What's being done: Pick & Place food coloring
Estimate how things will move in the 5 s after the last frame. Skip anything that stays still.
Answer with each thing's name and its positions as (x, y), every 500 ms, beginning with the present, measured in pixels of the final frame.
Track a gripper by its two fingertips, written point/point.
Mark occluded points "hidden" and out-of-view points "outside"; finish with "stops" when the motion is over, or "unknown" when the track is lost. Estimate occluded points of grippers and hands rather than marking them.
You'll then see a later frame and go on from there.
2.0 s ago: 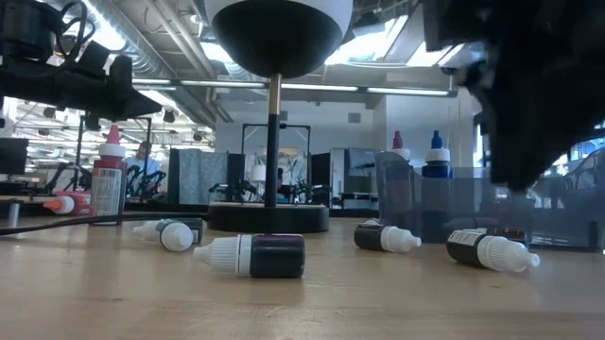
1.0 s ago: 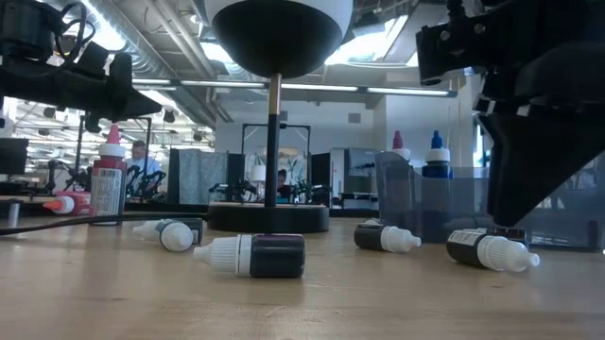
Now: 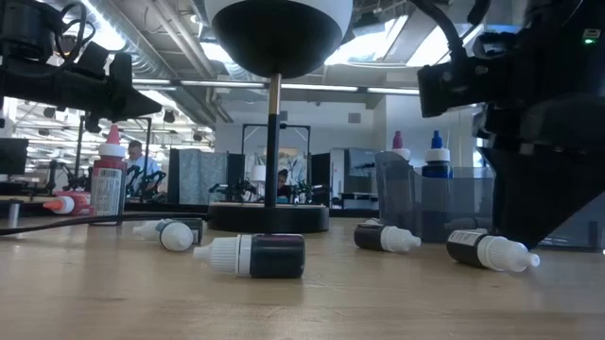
small dark dropper bottle with white cap: (497, 239) (497, 239) (497, 239) (499, 166) (488, 151) (467, 174) (445, 203) (428, 227) stops
robot's right gripper: (511, 267)/(503, 254) (509, 264)/(498, 250) (510, 263)/(502, 254) (501, 179)/(491, 173) (500, 156)/(492, 149) (464, 164)/(458, 161) (439, 211)/(436, 207) (422, 207)/(420, 203) (413, 171)/(410, 168) (455, 71)/(442, 76) (461, 77)/(454, 77)

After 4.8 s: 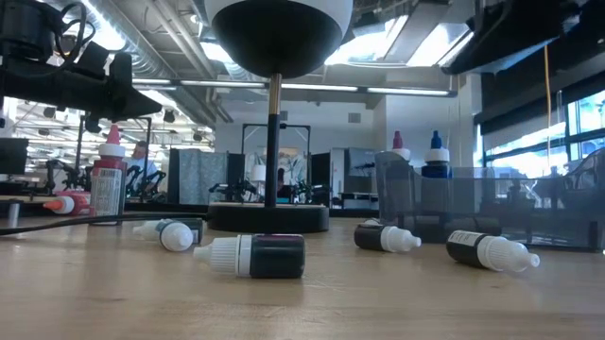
robot's left gripper: (159, 108)/(159, 108) (159, 109)/(159, 108) (156, 109)/(157, 109) (157, 105)/(163, 98) (160, 105)/(168, 92) (158, 93)/(166, 81) (122, 142)/(139, 140) (72, 161)/(94, 169) (61, 177)/(83, 189) (57, 198)/(77, 208) (67, 201)/(81, 207)
robot's right gripper: (463, 68)/(452, 72) (467, 87)/(460, 89) (466, 85)/(460, 87) (471, 85)/(463, 88) (472, 87)/(464, 90) (472, 88)/(464, 90) (471, 86)/(463, 88) (469, 82)/(461, 84) stops

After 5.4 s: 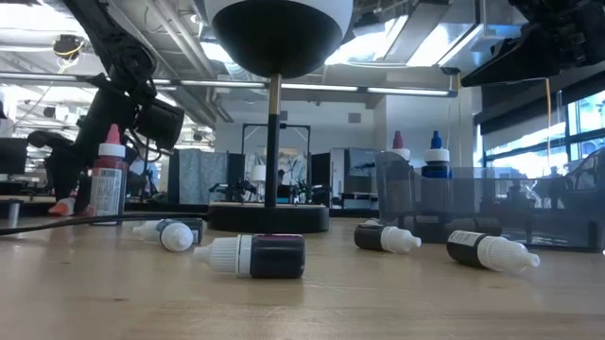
orange food coloring bottle: (81, 203) (87, 195) (103, 161) (143, 88) (192, 15) hidden hidden hidden hidden (364, 18) (381, 58)
robot's left gripper: (59, 205)/(73, 213) (59, 208)/(72, 215) (83, 166)/(92, 173) (123, 98)/(133, 102) (203, 5)/(210, 3) outside outside outside outside outside/(359, 26) outside/(387, 32)
robot's right gripper: (469, 81)/(461, 83) (469, 81)/(461, 84) (470, 82)/(461, 84) (470, 82)/(462, 84) (470, 81)/(461, 83) (469, 81)/(461, 84) (469, 81)/(461, 84) (469, 81)/(461, 84) (472, 71)/(466, 87) (452, 69)/(442, 90) (436, 56)/(418, 69)

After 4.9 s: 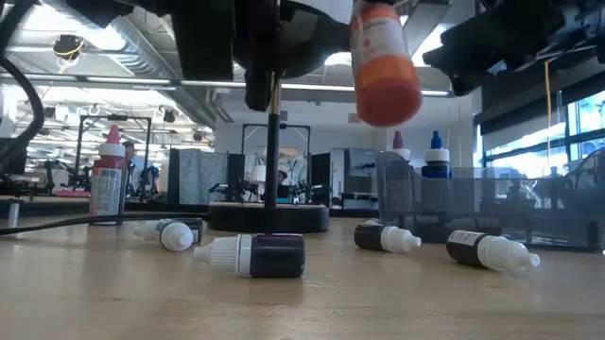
orange food coloring bottle: (382, 55) (379, 71) (375, 118) (371, 166) (368, 176) (367, 177) (369, 181) (370, 178) stops
robot's left gripper: (396, 2)/(382, 39) (395, 8)/(381, 42) (395, 68)/(380, 90) (391, 119)/(375, 134) (389, 121)/(373, 136) (385, 122)/(368, 137) (389, 127)/(372, 143) (387, 123)/(371, 138) (389, 121)/(370, 140) (389, 116)/(364, 139) (394, 102)/(369, 129)
robot's right gripper: (438, 42)/(422, 60) (408, 61)/(390, 68) (406, 71)/(389, 76) (405, 74)/(388, 79) (405, 74)/(388, 79) (405, 74)/(388, 79) (396, 81)/(383, 83) stops

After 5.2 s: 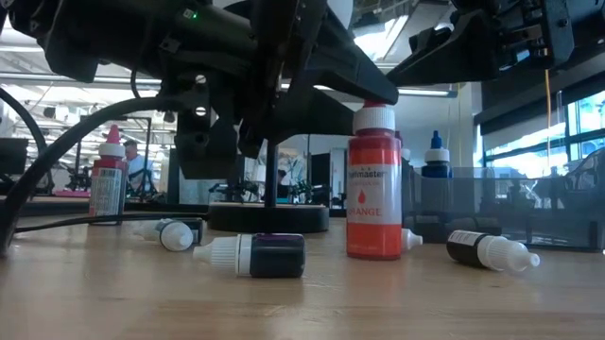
robot's left gripper: (394, 101)/(369, 128) (394, 99)/(368, 131) (398, 87)/(373, 121) outside outside outside outside outside outside outside outside
robot's right gripper: (397, 81)/(383, 83) (397, 83)/(384, 84) (397, 83)/(384, 84) (399, 82)/(385, 84) (411, 36)/(388, 46) (401, 28)/(374, 40) (389, 1)/(365, 16) outside outside outside/(321, 14) (330, 12)/(323, 25)

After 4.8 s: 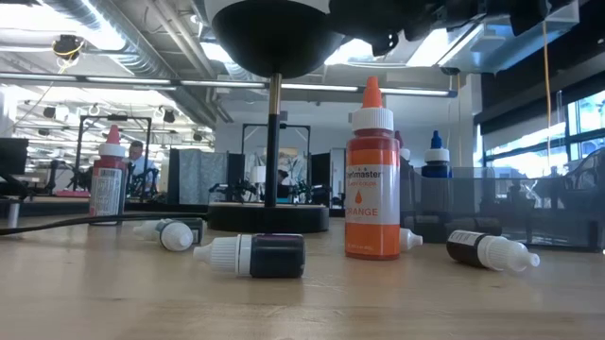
orange food coloring bottle: (372, 178) (372, 178) (372, 178) (372, 178) (372, 178) (372, 178) (372, 178) (372, 178) (372, 178) (371, 160) (371, 95)
robot's right gripper: (329, 9)/(322, 22) (330, 12)/(323, 26) (330, 13)/(324, 28) (340, 10)/(330, 34) (345, 8)/(330, 45) outside/(339, 35) (396, 43)/(348, 76) (388, 116)/(344, 130) (384, 124)/(355, 133) (377, 126)/(359, 131) (397, 20)/(381, 36)

